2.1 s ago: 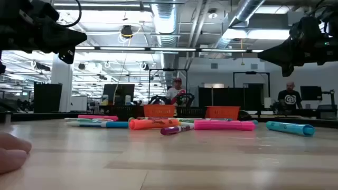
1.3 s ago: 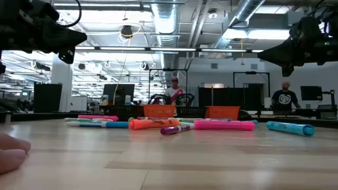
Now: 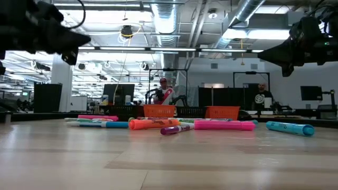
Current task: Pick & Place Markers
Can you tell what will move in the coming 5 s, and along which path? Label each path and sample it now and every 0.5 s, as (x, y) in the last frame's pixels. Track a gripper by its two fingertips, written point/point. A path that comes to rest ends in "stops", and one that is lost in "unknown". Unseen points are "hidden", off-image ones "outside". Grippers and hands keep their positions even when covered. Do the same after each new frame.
robot's left gripper: (90, 40)/(90, 39) (89, 38)/(88, 37) (95, 61)/(94, 61) (102, 55)/(102, 54) (102, 56)/(102, 55) (97, 45)/(96, 44) (93, 45)/(93, 44) (99, 49)/(99, 48) (111, 58)/(111, 57) (114, 60)/(114, 59) (114, 60)/(114, 59)
robot's right gripper: (257, 57)/(257, 57) (262, 46)/(262, 46) (262, 45)/(262, 45) (261, 32)/(261, 32) (265, 13)/(265, 13) (236, 27)/(236, 27) (222, 35)/(222, 35) (224, 61)/(224, 61) (225, 79)/(225, 79) (225, 100)/(223, 101) (227, 114)/(224, 115)

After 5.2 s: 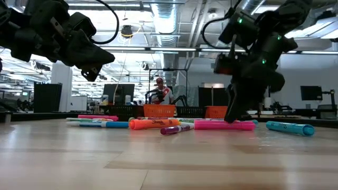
pink highlighter: (224, 125) (224, 122) (224, 119) (215, 103) (190, 70) (166, 37) (152, 18) (140, 27) (132, 33) (129, 34) (129, 33)
robot's left gripper: (114, 60)/(114, 59) (114, 60)/(114, 59) (114, 60)/(114, 59) (114, 60)/(114, 59) (114, 60)/(114, 59) (120, 56)/(119, 54) (123, 38)/(120, 35) (125, 30)/(122, 25) (126, 37)/(123, 33) stops
robot's right gripper: (229, 123)/(226, 123) (230, 132)/(228, 132) (231, 129)/(229, 129) (219, 106)/(217, 107) (177, 51)/(176, 54) (165, 37)/(165, 41) (153, 21)/(153, 25) (144, 24)/(144, 27) (128, 44)/(129, 46) (127, 37)/(128, 40) (127, 36)/(128, 39)

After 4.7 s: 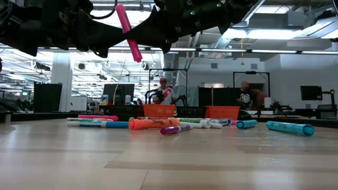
pink highlighter: (129, 33) (129, 33) (130, 35) (131, 43) (132, 51) (131, 64) (129, 79) (132, 94) (130, 103) (126, 115) (126, 115)
robot's left gripper: (127, 37)/(123, 33) (129, 37)/(126, 33) (134, 30)/(130, 23) (133, 29)/(132, 26) (135, 40)/(135, 38) (131, 68)/(132, 67) (131, 75)/(132, 75) (131, 95)/(133, 95) (132, 98)/(134, 97) (130, 98)/(136, 97) (138, 71)/(140, 71)
robot's right gripper: (127, 37)/(128, 40) (127, 37)/(128, 40) (128, 39)/(129, 42) (128, 38)/(129, 42) (142, 37)/(143, 44) (171, 53)/(170, 58) (174, 64)/(174, 67) (178, 70)/(179, 71) stops

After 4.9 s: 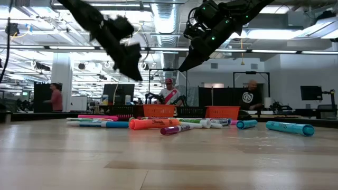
pink highlighter: (98, 118) (98, 118) (98, 118) (98, 118) (98, 118) (98, 118) (98, 118) (98, 118) (96, 116) (95, 115) (99, 109)
robot's left gripper: (137, 80)/(140, 80) (137, 42)/(139, 46) (136, 53)/(137, 61) (128, 76)/(129, 82) (106, 88)/(108, 89) (98, 107)/(101, 107) (93, 115)/(97, 116) (90, 122)/(93, 123) (90, 117)/(92, 118) stops
robot's right gripper: (179, 70)/(180, 71) (175, 67)/(176, 67) (172, 63)/(172, 63) (174, 67)/(174, 67) stops

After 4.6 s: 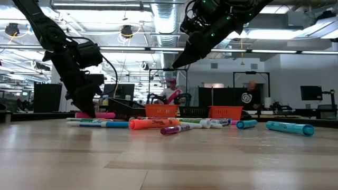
pink highlighter: (96, 115) (100, 107) (105, 99) (122, 82) (128, 89) hidden hidden hidden hidden hidden hidden
robot's left gripper: (91, 117)/(92, 118) (91, 118)/(92, 118) (101, 101)/(102, 101) (121, 80)/(123, 80) (127, 92)/(129, 93) (126, 94)/(130, 95) (121, 102)/(125, 102) (124, 84)/(126, 82) (114, 83)/(113, 81) (129, 93)/(128, 93) (130, 88)/(129, 88)
robot's right gripper: (173, 67)/(173, 67) (174, 68)/(173, 68) (174, 68)/(173, 68) (172, 66)/(172, 66) (172, 66)/(172, 66) (172, 66)/(172, 66) (173, 67)/(173, 67) (182, 77)/(182, 79) (178, 79)/(177, 81) (203, 102)/(201, 103) (227, 94)/(226, 95)

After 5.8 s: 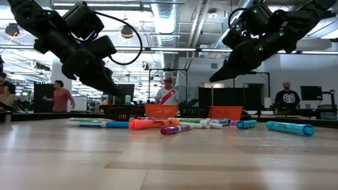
robot's left gripper: (121, 96)/(118, 96) (111, 88)/(109, 87) (107, 83)/(105, 82) (107, 82)/(106, 81) (114, 76)/(112, 74) (115, 89)/(113, 88) (117, 88)/(114, 86) (116, 86)/(113, 84) (117, 83)/(115, 81) (121, 79)/(119, 75) (121, 77)/(119, 72)
robot's right gripper: (211, 80)/(209, 81) (205, 68)/(203, 70) (203, 65)/(202, 67) (204, 68)/(203, 70) (202, 67)/(201, 68) (192, 86)/(192, 86) (192, 95)/(193, 94) (202, 92)/(201, 91) (202, 89)/(201, 87) (199, 85)/(198, 84) (200, 84)/(199, 84)

